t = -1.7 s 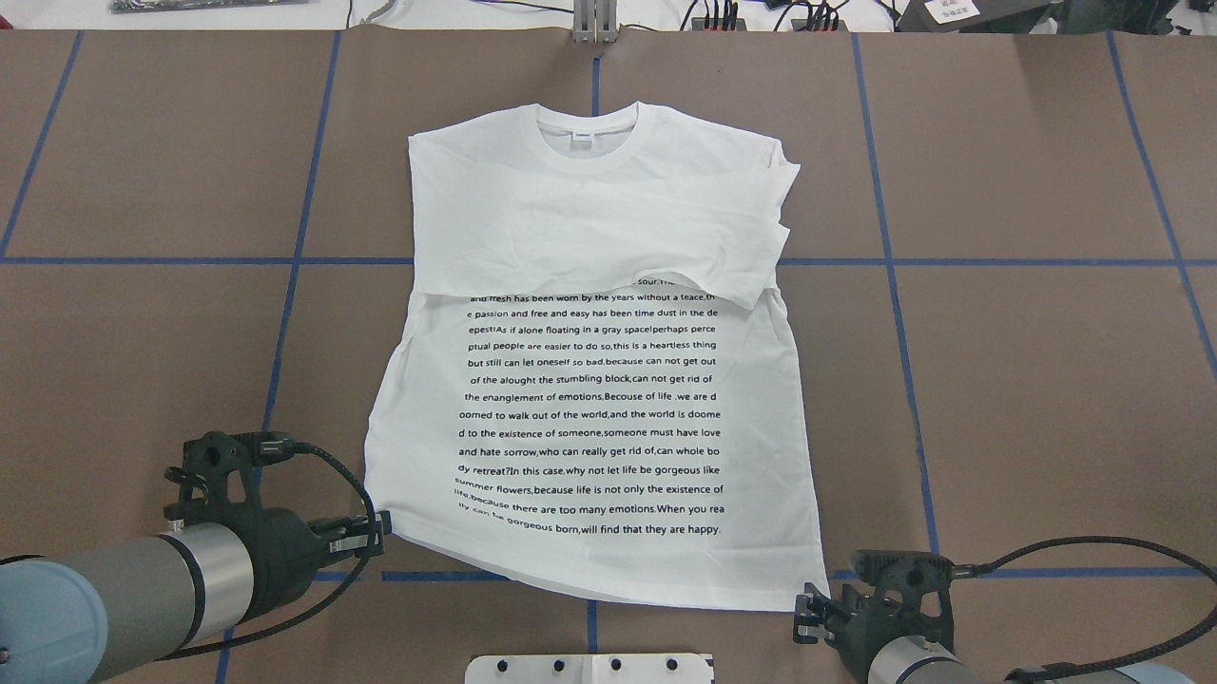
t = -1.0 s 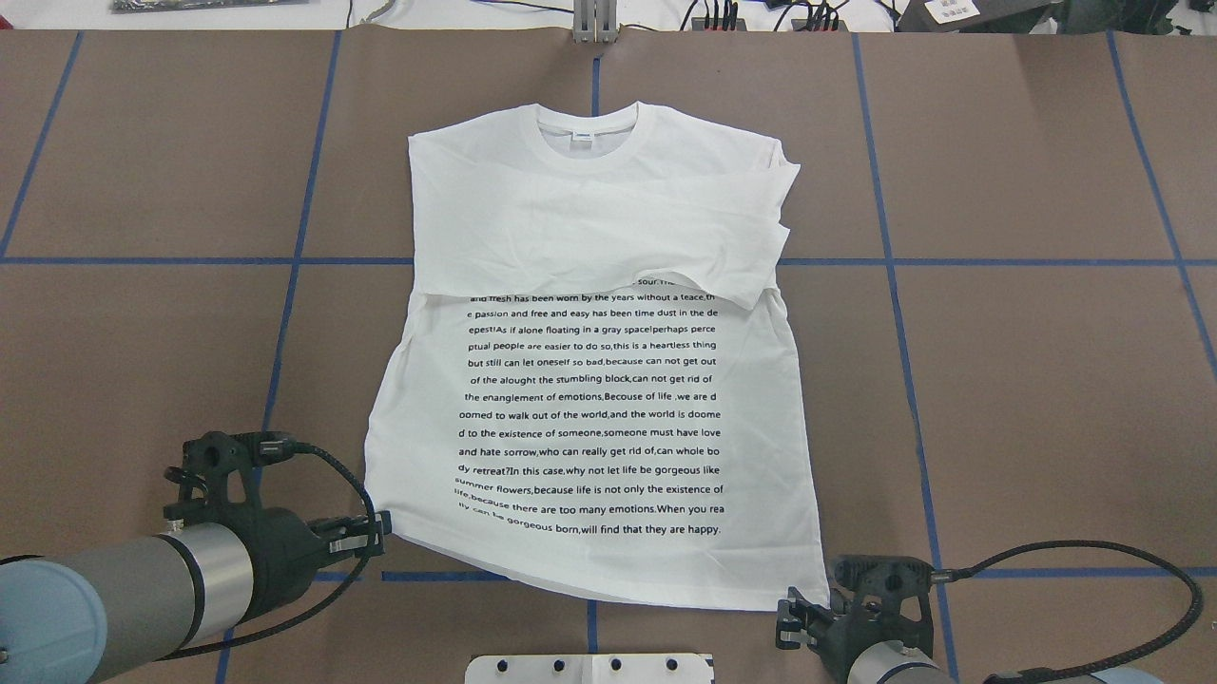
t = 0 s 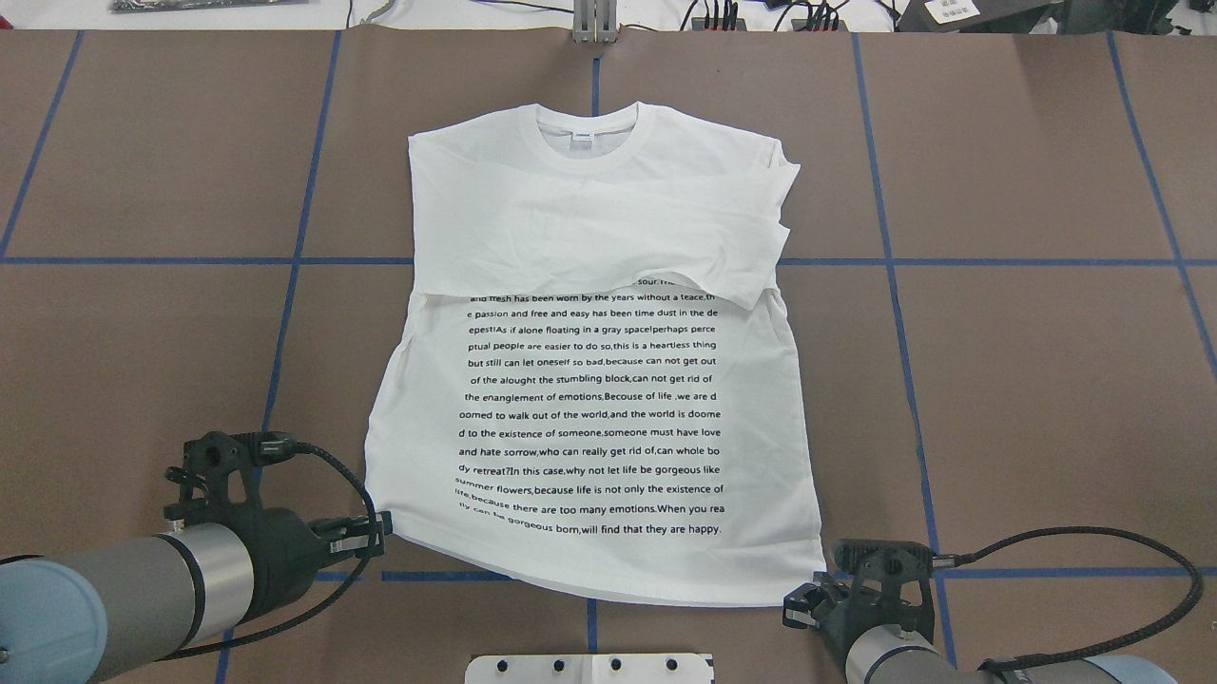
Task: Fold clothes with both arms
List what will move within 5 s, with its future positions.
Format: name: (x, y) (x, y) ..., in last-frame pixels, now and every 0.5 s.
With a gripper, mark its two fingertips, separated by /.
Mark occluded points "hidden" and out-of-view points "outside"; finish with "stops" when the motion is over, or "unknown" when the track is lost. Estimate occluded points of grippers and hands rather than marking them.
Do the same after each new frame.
white printed T-shirt: (597, 361) (594, 386) (589, 418) (593, 409) (592, 339) (573, 306) stops
robot's left gripper: (387, 520)/(390, 520) (376, 524)/(379, 524) (293, 556)/(297, 556) (317, 510)/(321, 509) (345, 335)/(349, 335) (322, 205)/(326, 204) (360, 171)/(364, 171) (403, 157)/(406, 157) (410, 164)/(413, 164) (413, 190)/(416, 190) (390, 199)/(430, 206)
robot's right gripper: (817, 580)/(818, 580) (826, 557)/(827, 557) (879, 585)/(881, 585) (905, 511)/(907, 511) (899, 358)/(900, 358) (840, 263)/(842, 263) (810, 197)/(811, 197) (753, 152)/(754, 152) (739, 156)/(740, 156) (752, 183)/(753, 184) (732, 184)/(783, 186)

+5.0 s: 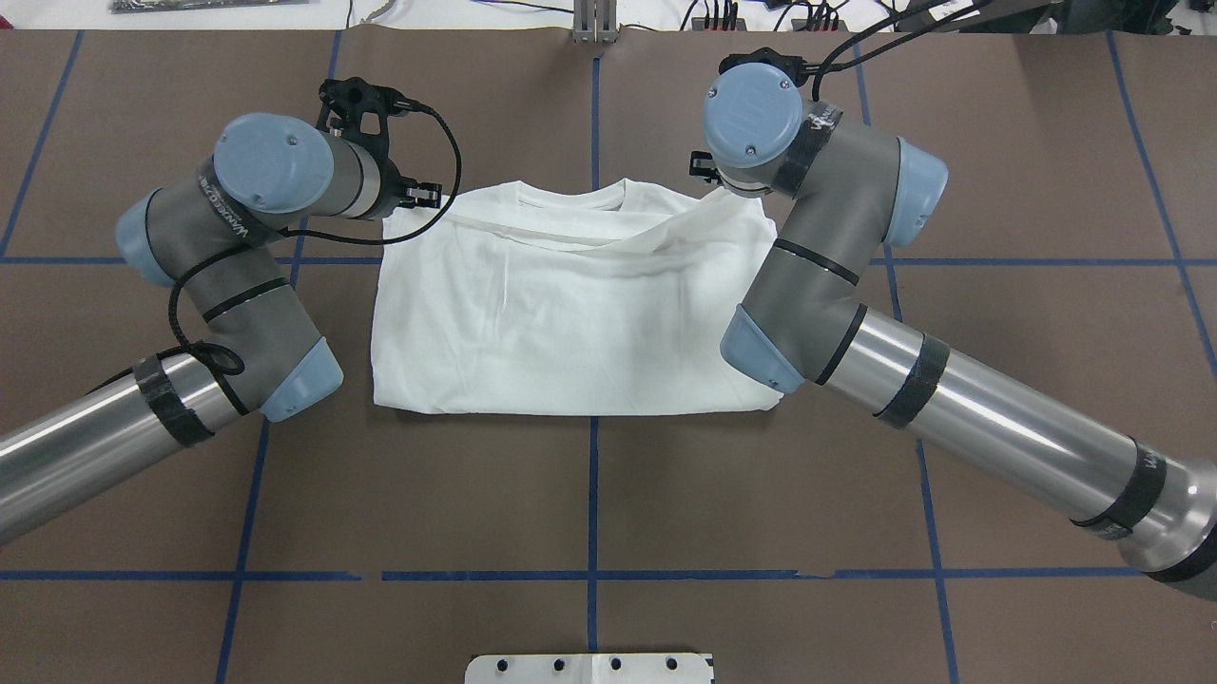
white printed T-shirt: (576, 302) (578, 302) (580, 302) (580, 302) (568, 302) (507, 275) (454, 245) (445, 226) (437, 207) stops
robot's left gripper: (395, 196)/(429, 201) (333, 273)/(395, 284) (359, 349)/(417, 356) (401, 377)/(416, 378) (388, 369)/(391, 370) (300, 251)/(303, 252) (289, 103)/(292, 103) (329, 41)/(332, 42) (269, 27)/(315, 43) (201, 47)/(268, 69) (126, 65)/(196, 85)
robot's right gripper: (733, 184)/(778, 187) (749, 193)/(821, 193) (747, 198)/(820, 199) (745, 201)/(817, 201) (744, 202)/(817, 203) (742, 201)/(815, 202) (735, 200)/(808, 200) (720, 198)/(794, 199) (639, 185)/(712, 196) (527, 176)/(594, 189) (474, 197)/(535, 205)

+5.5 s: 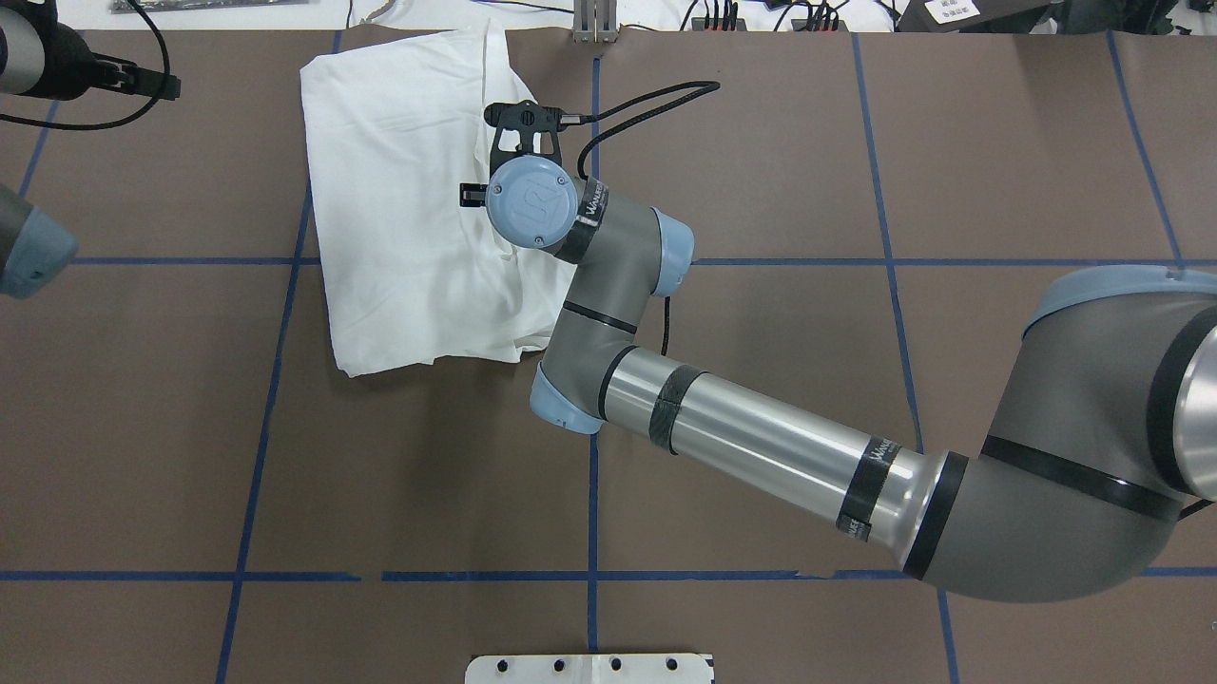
white printed T-shirt: (435, 203) (435, 203) (435, 203) (438, 203) (451, 206) (462, 209) stops
robot's left gripper: (102, 68)/(175, 87) (77, 73)/(151, 92) (72, 72)/(147, 91) (71, 72)/(146, 91) (73, 74)/(147, 93) (84, 83)/(156, 102) (89, 89)/(160, 108) stops
robot's right gripper: (489, 196)/(543, 198) (492, 200)/(544, 200) (504, 210)/(546, 209) (523, 201)/(524, 201) (580, 213)/(591, 213) (553, 208)/(607, 208) (541, 260)/(606, 281) (538, 314)/(593, 344) (536, 327)/(587, 356) (552, 333)/(569, 343) (559, 333)/(560, 334)

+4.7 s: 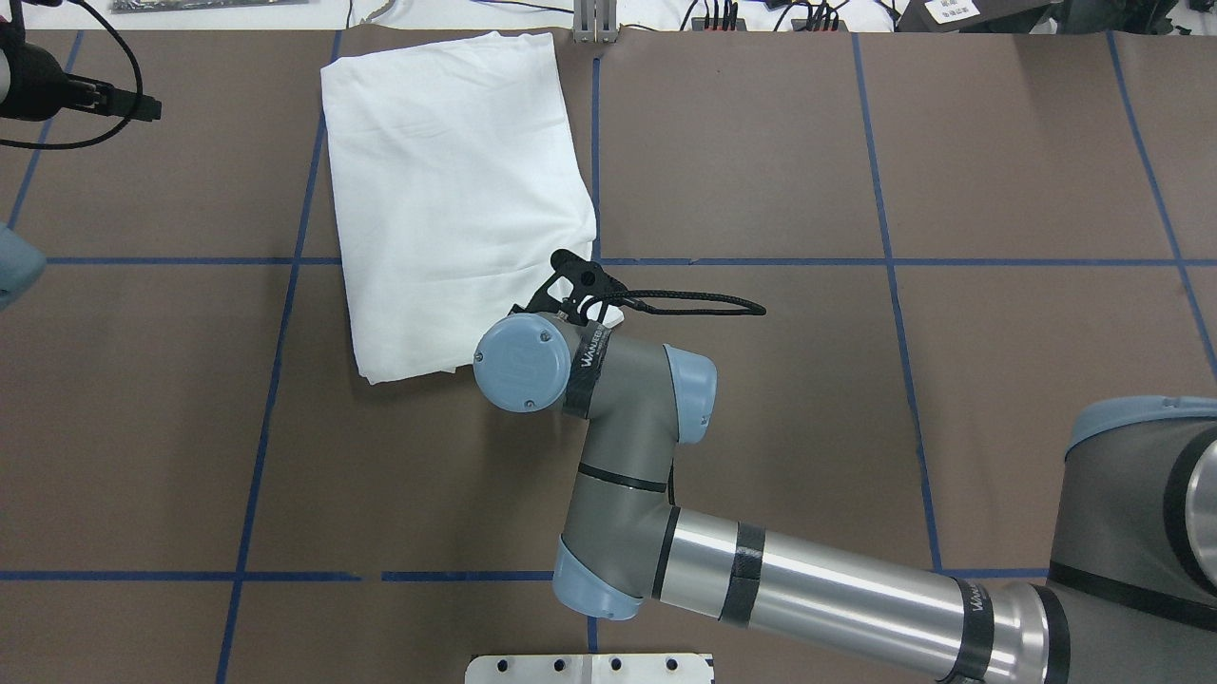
white printed T-shirt: (462, 209) (462, 209) (462, 209) (462, 209) (462, 209) (462, 209) (462, 209) (462, 209) (465, 213) (487, 243) (524, 312)
robot's left gripper: (86, 91)/(157, 109) (100, 96)/(168, 114) (130, 120)/(196, 127) (229, 259)/(291, 245) (349, 334)/(394, 313) (360, 341)/(398, 322) (353, 349)/(392, 331) (362, 361)/(398, 345) (392, 353)/(394, 352) (434, 369)/(435, 368) (482, 443)/(484, 442)
robot's right gripper: (560, 337)/(564, 339) (554, 329)/(555, 330) (542, 322)/(543, 322) (544, 319)/(545, 320) (545, 319)/(546, 319) (545, 319)/(546, 319) (547, 319)/(548, 320) (548, 320)/(549, 320) (554, 320)/(555, 321) (623, 346)/(624, 346) (658, 419)/(659, 419)

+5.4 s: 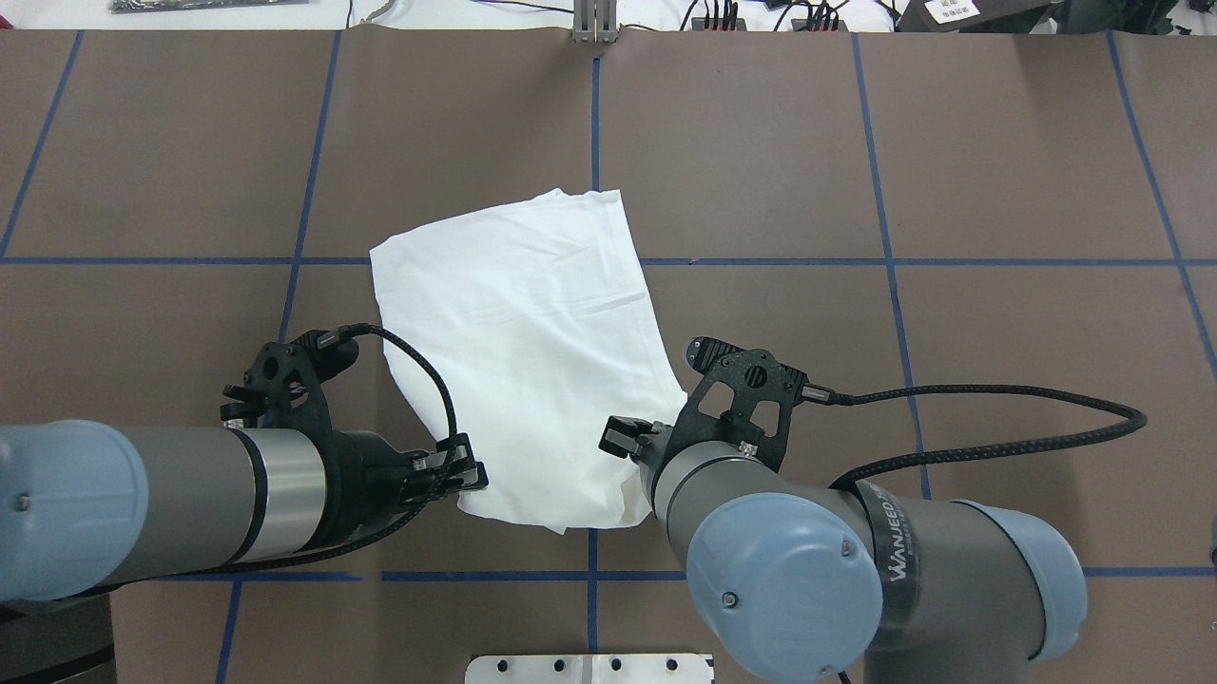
white printed T-shirt: (534, 357) (524, 338) (513, 319) (483, 290) (475, 274) (474, 264) stops
robot's left gripper: (483, 474)/(484, 473) (462, 432)/(464, 431) (417, 305)/(418, 304) (372, 207)/(374, 206) (384, 179)/(385, 178) (384, 154)/(397, 151) (271, 117)/(334, 121) (238, 111)/(308, 118) stops
robot's right gripper: (655, 432)/(657, 432) (620, 377)/(621, 377) (574, 292)/(575, 293) (533, 221)/(534, 221) (548, 211)/(549, 211) (542, 200)/(546, 201) (488, 192)/(547, 209) (497, 242)/(563, 256) (541, 223)/(604, 230) (543, 193)/(588, 204) (541, 210)/(574, 222)

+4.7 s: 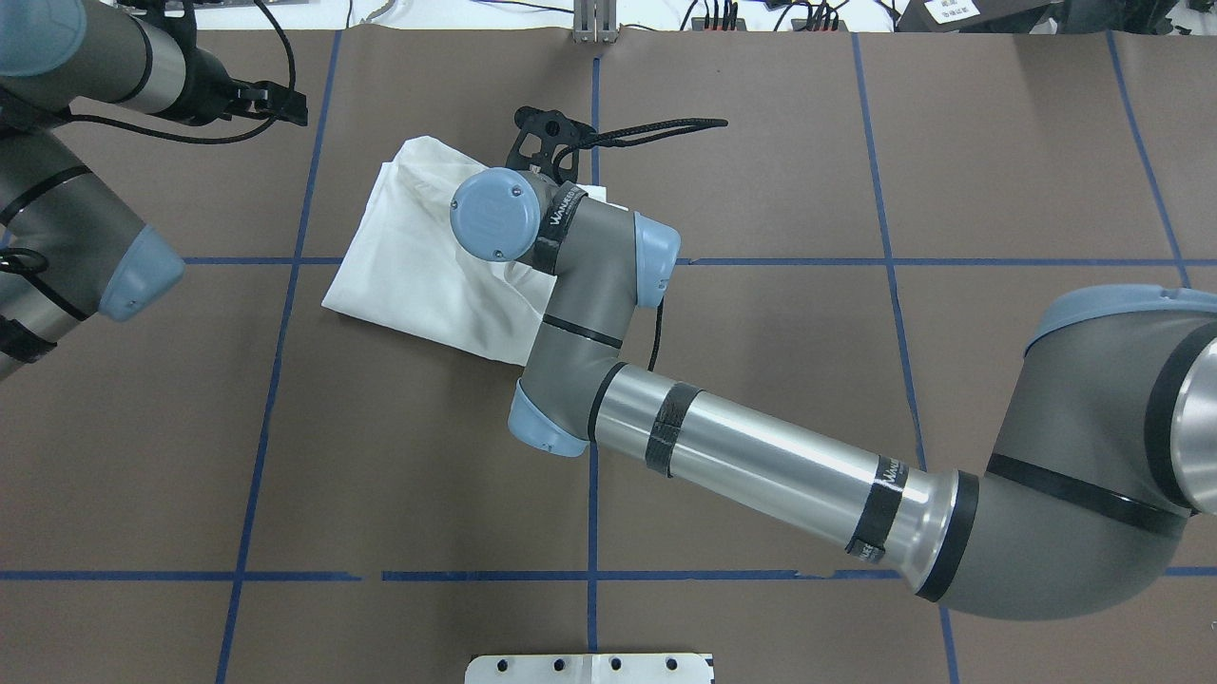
robot's left gripper: (235, 111)/(305, 117) (235, 110)/(305, 116) (232, 113)/(302, 119) (231, 114)/(301, 120) (228, 117)/(298, 122) (220, 125)/(291, 132) (87, 113)/(165, 139) outside outside outside outside
robot's right gripper: (541, 197)/(580, 210) (542, 213)/(575, 225) (559, 211)/(561, 211) (591, 176)/(593, 177) (579, 165)/(602, 170) (541, 151)/(610, 161) (650, 138)/(726, 138) (952, 147)/(1024, 124) outside outside outside

